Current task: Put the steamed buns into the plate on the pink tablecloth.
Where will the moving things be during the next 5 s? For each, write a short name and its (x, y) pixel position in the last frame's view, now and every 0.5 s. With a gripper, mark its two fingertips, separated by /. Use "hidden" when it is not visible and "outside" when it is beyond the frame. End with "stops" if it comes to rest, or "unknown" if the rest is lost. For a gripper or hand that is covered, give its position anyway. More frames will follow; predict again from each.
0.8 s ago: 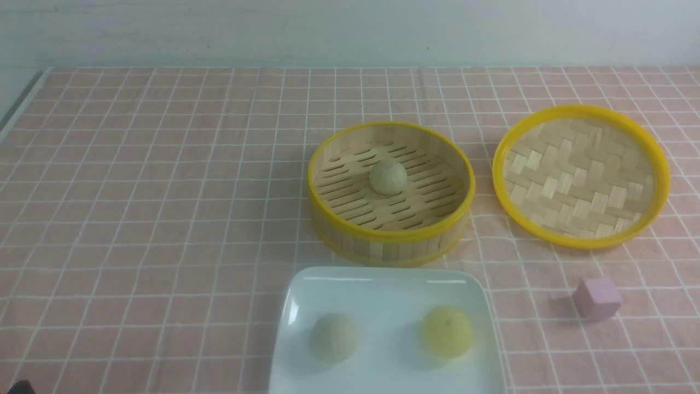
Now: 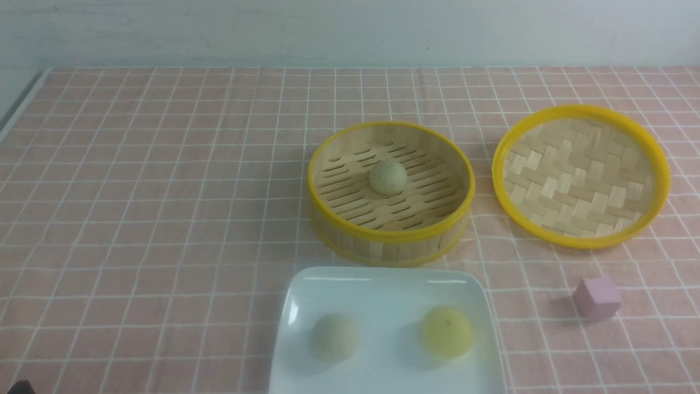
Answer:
pale steamed bun: (387, 177) (387, 177) (387, 177) (387, 177) (387, 177) (385, 168) (383, 157) (381, 186) (384, 317) (394, 323) (377, 323)
robot's left gripper: outside outside/(66, 384) outside outside (242, 292)/(258, 288) (337, 157)/(372, 156) (374, 178)/(400, 175) (374, 130)/(376, 130) (382, 309)/(385, 310) (375, 292)/(418, 298) (306, 164)/(309, 164)

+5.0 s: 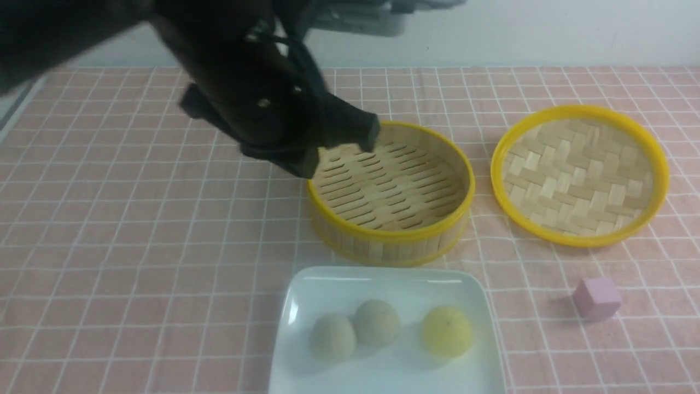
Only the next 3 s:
robot's left gripper: (306, 164)/(309, 164) (299, 290)/(299, 290) (274, 351)/(276, 352) (104, 322)/(108, 323) outside outside outside

